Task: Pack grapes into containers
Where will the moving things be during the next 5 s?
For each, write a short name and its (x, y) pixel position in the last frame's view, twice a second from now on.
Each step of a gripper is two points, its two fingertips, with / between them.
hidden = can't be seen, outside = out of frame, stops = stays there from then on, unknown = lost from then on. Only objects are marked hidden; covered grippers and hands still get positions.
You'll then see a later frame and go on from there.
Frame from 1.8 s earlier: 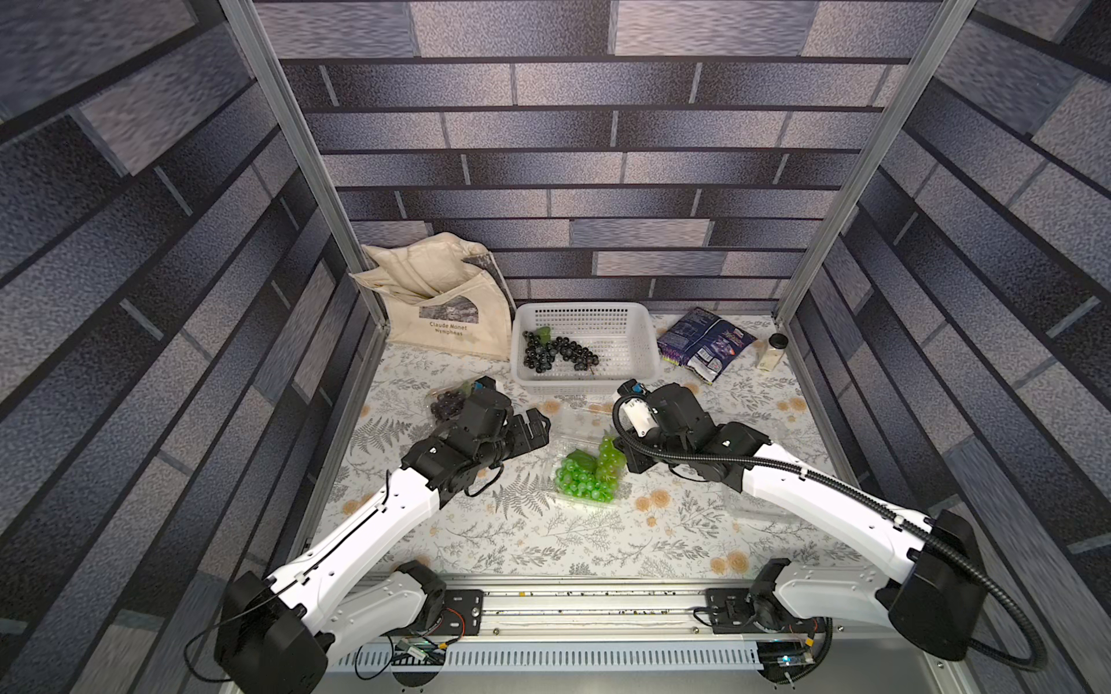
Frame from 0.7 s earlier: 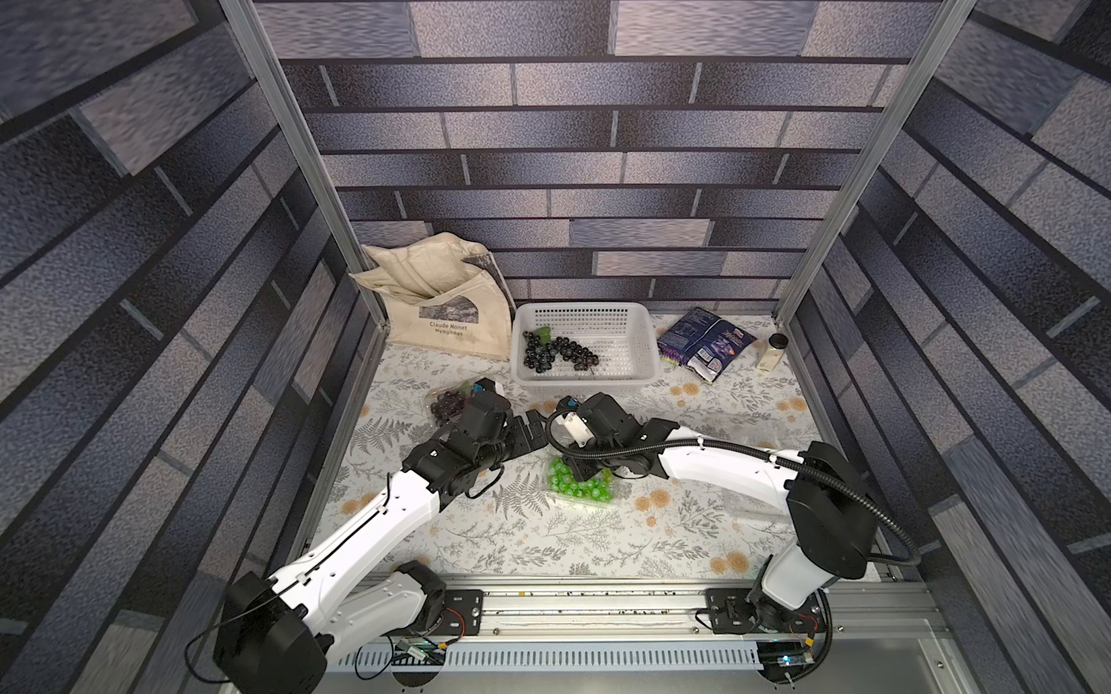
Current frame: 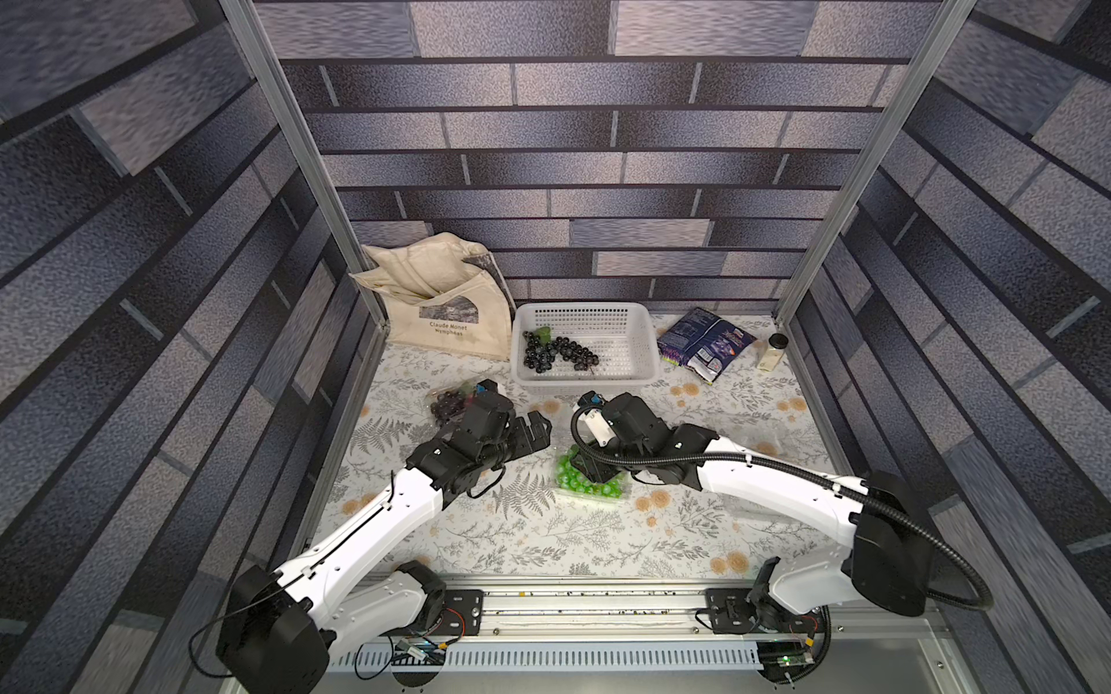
robot's left gripper: (512, 441)/(551, 426) (521, 447)/(560, 434) (519, 445)/(557, 430) (528, 439)/(566, 426) (545, 428)/(581, 417) (554, 423)/(588, 412) (562, 420)/(595, 409) (565, 427)/(598, 417) stops
robot's right gripper: (571, 462)/(588, 452) (591, 459)/(596, 456) (586, 467)/(589, 465) (616, 430)/(635, 429) (626, 441)/(644, 447) (620, 428)/(636, 436) stops

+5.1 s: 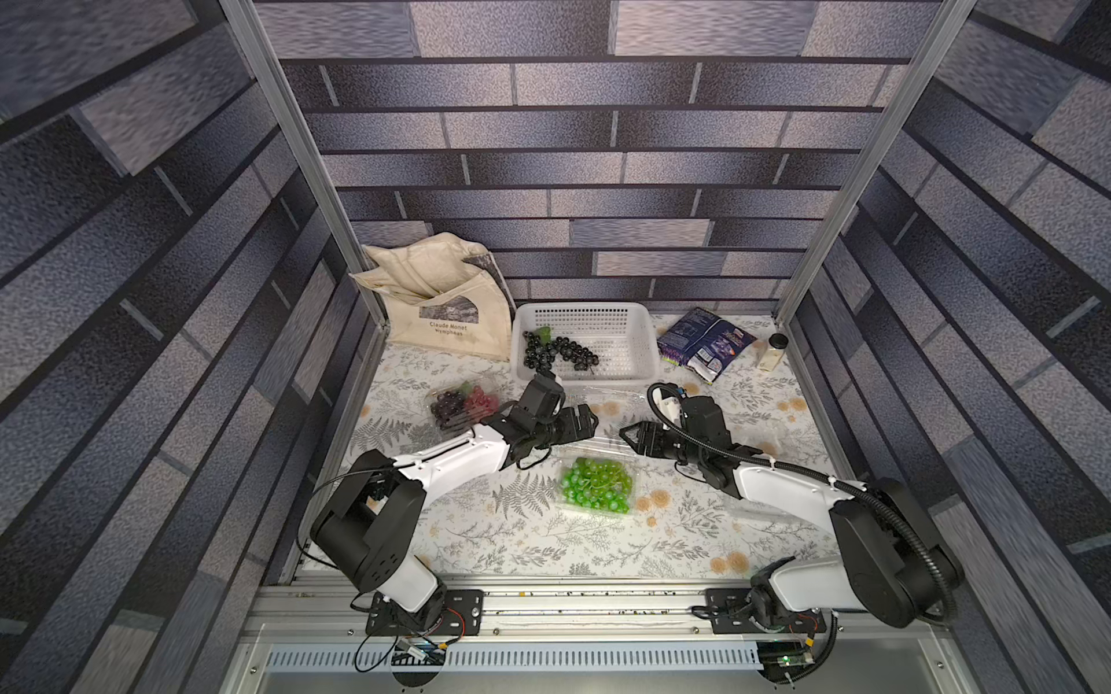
clear plastic clamshell container: (599, 472) (599, 472) (599, 472) (597, 474) (595, 477) (595, 480) (595, 493) (594, 496) (594, 496) (592, 487) (590, 477)
robot's left gripper: (561, 430)/(597, 422) (552, 421)/(588, 411) (536, 406)/(574, 396) (542, 398)/(581, 390) (555, 413)/(595, 411) (568, 425)/(609, 428) (575, 450)/(616, 458) (566, 464)/(608, 471) (563, 470)/(605, 475) (558, 471)/(601, 475) (555, 468)/(598, 470)
robot's right gripper: (620, 433)/(636, 435) (619, 430)/(636, 431) (616, 424)/(632, 424) (615, 432)/(631, 429) (619, 442)/(636, 438) (625, 456)/(643, 449) (633, 487)/(651, 477) (620, 537)/(629, 530) (612, 541)/(621, 538) (607, 530)/(619, 527) (608, 508)/(619, 506)

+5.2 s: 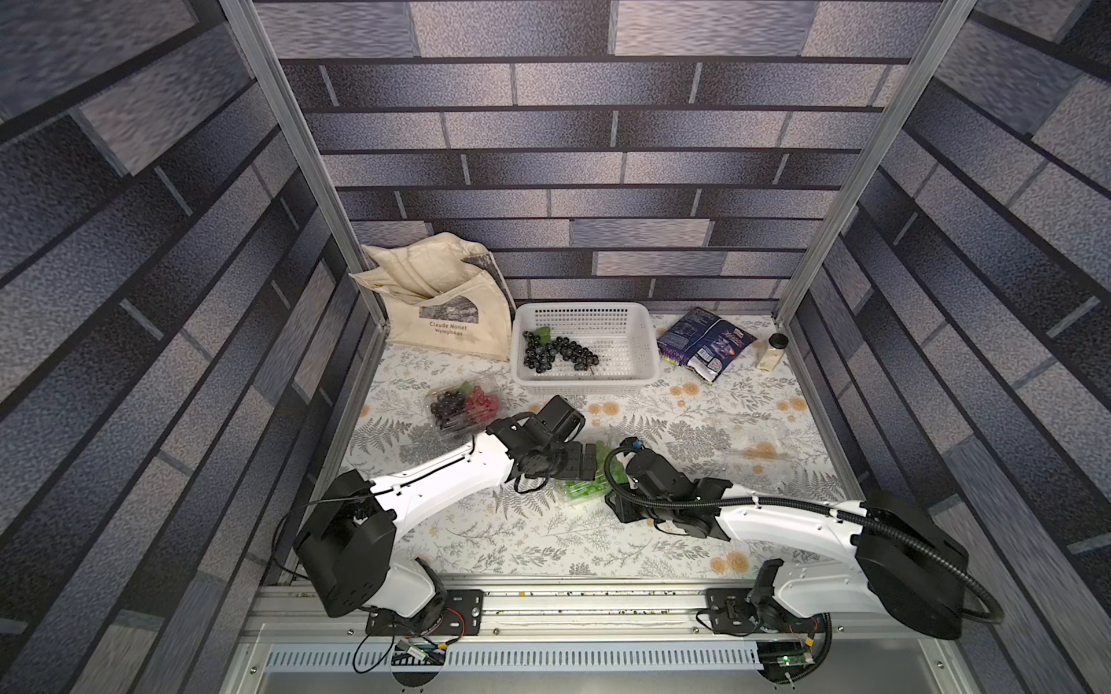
robot's left gripper: (552, 466)/(595, 467) (555, 446)/(598, 447) (563, 441)/(606, 450) (567, 447)/(608, 464) (563, 452)/(604, 469) (563, 453)/(604, 470) (562, 452)/(604, 469) (562, 451)/(603, 466) (562, 451)/(603, 466) (555, 443)/(598, 452) (531, 460)/(573, 453)
robot's right gripper: (607, 497)/(618, 495) (604, 486)/(617, 483) (642, 490)/(658, 490) (649, 474)/(663, 481) (640, 461)/(650, 468) (638, 462)/(645, 468) (635, 459)/(639, 463) (633, 456)/(635, 459) (632, 456)/(633, 458) (641, 438)/(653, 445) (632, 436)/(653, 441)

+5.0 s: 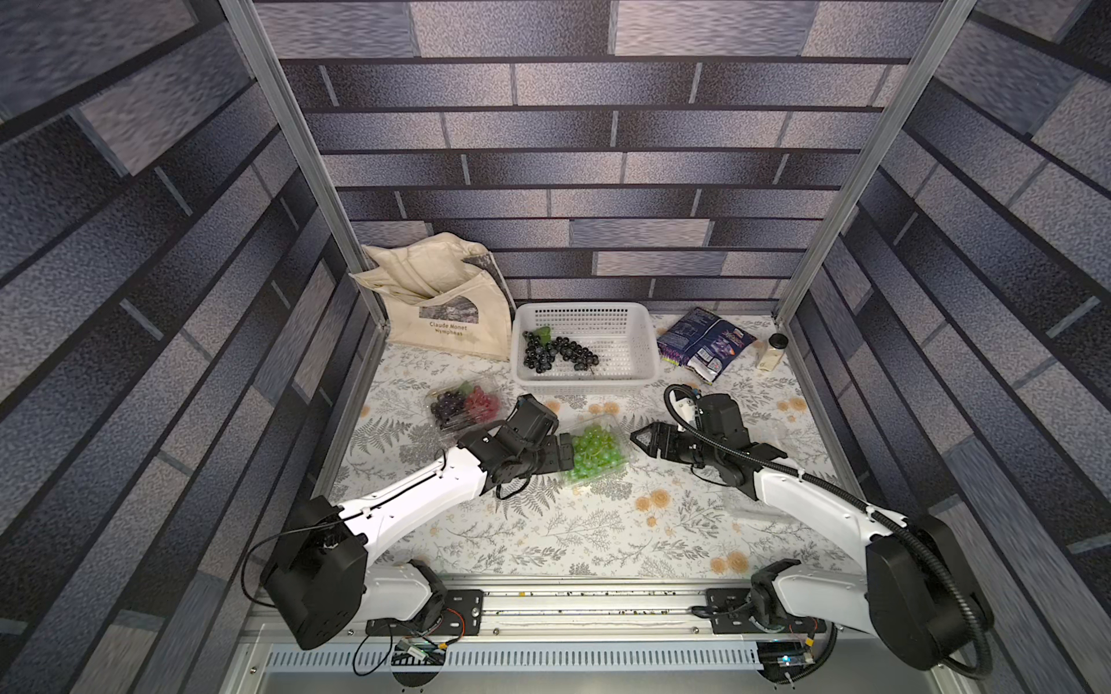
green grape bunch: (592, 455) (592, 455) (608, 449) (611, 449) (608, 451) (608, 451) (609, 451) (611, 451) stops
clear plastic clamshell container: (592, 455) (592, 455) (608, 449) (611, 448) (608, 446) (608, 448) (609, 448) (611, 448) (613, 449) stops
robot's left gripper: (531, 460)/(573, 453) (549, 449)/(588, 437) (572, 425)/(608, 413) (550, 426)/(584, 416) (545, 468)/(567, 462) (549, 462)/(565, 456) (557, 458)/(570, 451) (561, 464)/(572, 457) (568, 459)/(574, 454) (576, 453)/(579, 451) (576, 454)/(579, 451)
robot's right gripper: (632, 436)/(653, 441) (628, 432)/(649, 436) (639, 439)/(661, 443) (647, 434)/(652, 434) (614, 435)/(615, 435) (600, 437)/(600, 437) stops

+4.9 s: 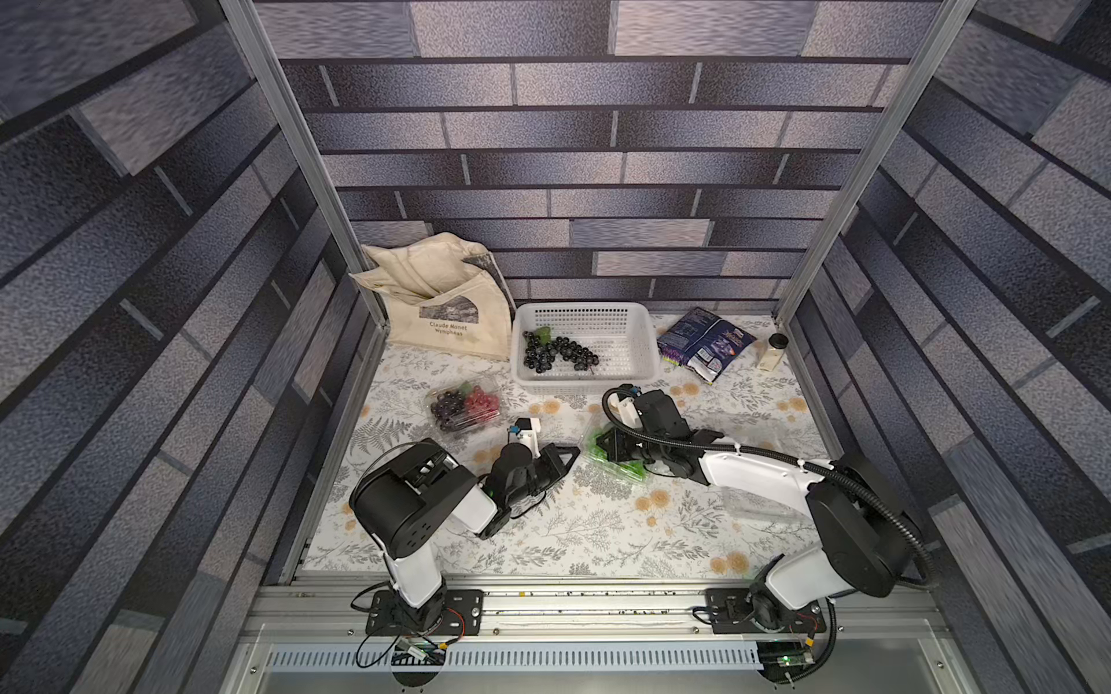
green grape bunch: (620, 453) (618, 451) (618, 450) (605, 449) (575, 452) (537, 463) (524, 470) stops
clear plastic clamshell container: (620, 451) (618, 450) (618, 448) (605, 447) (575, 448) (537, 460) (523, 467) stops
clear plastic clamshell container: (759, 489) (759, 489) (759, 489) (759, 489) (759, 489) (759, 489) (759, 489) (759, 489) (757, 489) (745, 487) (692, 473)
robot's left gripper: (578, 452)/(579, 451) (565, 436)/(584, 428) (522, 444)/(553, 435) (509, 449)/(539, 437) (505, 452)/(535, 440) (498, 453)/(528, 441) (496, 456)/(526, 443) (502, 455)/(533, 442) (509, 451)/(539, 438) stops
robot's right gripper: (597, 442)/(597, 442) (607, 432)/(625, 429) (637, 440)/(668, 444) (622, 441)/(652, 446) (581, 443)/(610, 440) (539, 455)/(568, 448) (544, 458)/(576, 451) (664, 434)/(705, 442) (696, 469)/(734, 482) (690, 470)/(708, 475) (651, 460)/(659, 461)

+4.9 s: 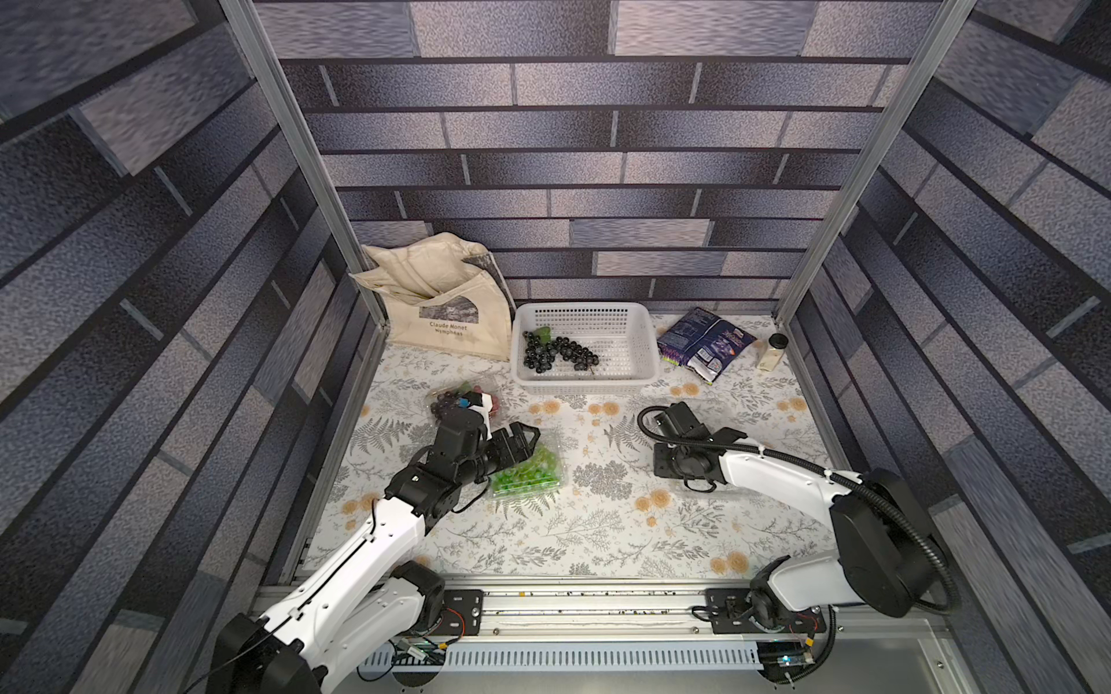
clear plastic clamshell container: (703, 475) (649, 463) (623, 465) (613, 465) stops
robot's left gripper: (509, 446)/(539, 433) (505, 444)/(534, 430) (504, 445)/(533, 431) (504, 447)/(534, 433) (506, 439)/(538, 425) (496, 395)/(529, 376) (480, 396)/(510, 373) (479, 403)/(507, 379) stops
robot's right gripper: (661, 463)/(670, 464) (613, 455)/(621, 454) (589, 466)/(597, 465) (571, 463)/(584, 463) (581, 445)/(603, 444) (576, 362)/(590, 360) (542, 346)/(554, 342) (533, 347)/(544, 344) (532, 350)/(549, 345) (536, 352)/(553, 347) (541, 356)/(550, 354)

